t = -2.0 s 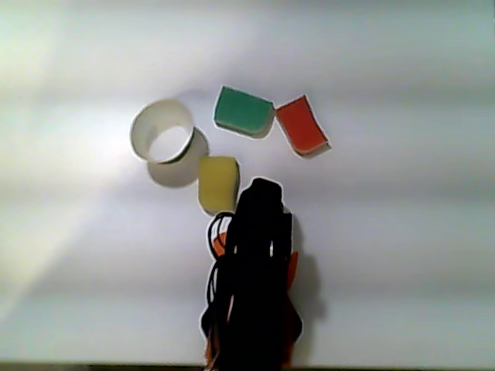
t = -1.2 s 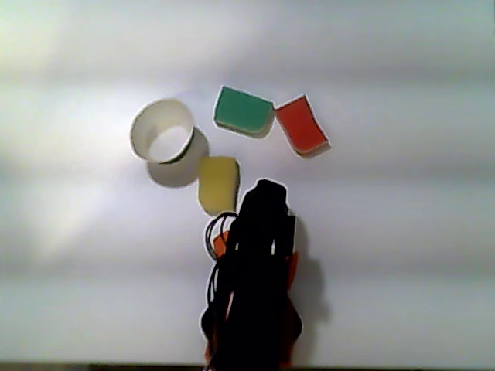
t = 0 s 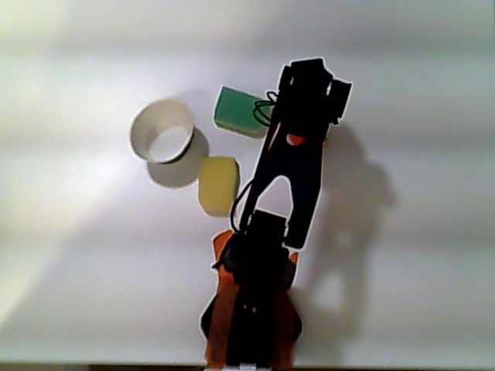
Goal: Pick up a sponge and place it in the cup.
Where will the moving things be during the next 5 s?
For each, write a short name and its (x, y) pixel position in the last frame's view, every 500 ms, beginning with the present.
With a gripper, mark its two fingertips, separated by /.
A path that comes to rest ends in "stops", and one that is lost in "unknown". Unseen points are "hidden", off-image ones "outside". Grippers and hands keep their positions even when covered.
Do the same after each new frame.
red sponge: (302, 126) (302, 126) (302, 126) (302, 126) hidden hidden hidden (203, 126) (175, 125) (154, 118) (157, 120)
black robot gripper: (292, 100)/(311, 104) (282, 136)/(320, 142) (292, 119)/(331, 128) (282, 121)/(319, 129) (280, 126)/(311, 131) (286, 128)/(307, 132) (276, 119)/(294, 122) (225, 118)/(243, 116) (170, 121)/(187, 115) (149, 115)/(166, 109) (150, 110)/(172, 103)

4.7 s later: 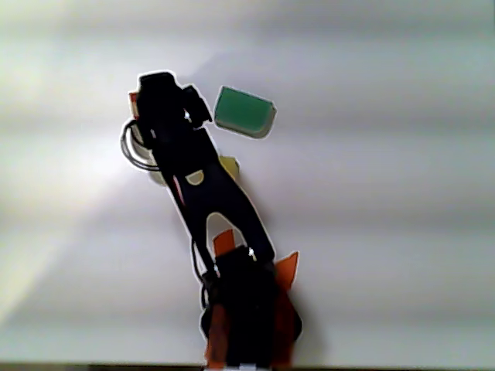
red sponge: (152, 114) (159, 124) (163, 128) (165, 130) stops
black robot gripper: (148, 111)/(165, 104) (152, 110)/(177, 102) (187, 123)/(207, 118) (229, 140)/(241, 138) (260, 157)/(266, 157) (251, 174)/(257, 174) (251, 180)/(258, 180) stops

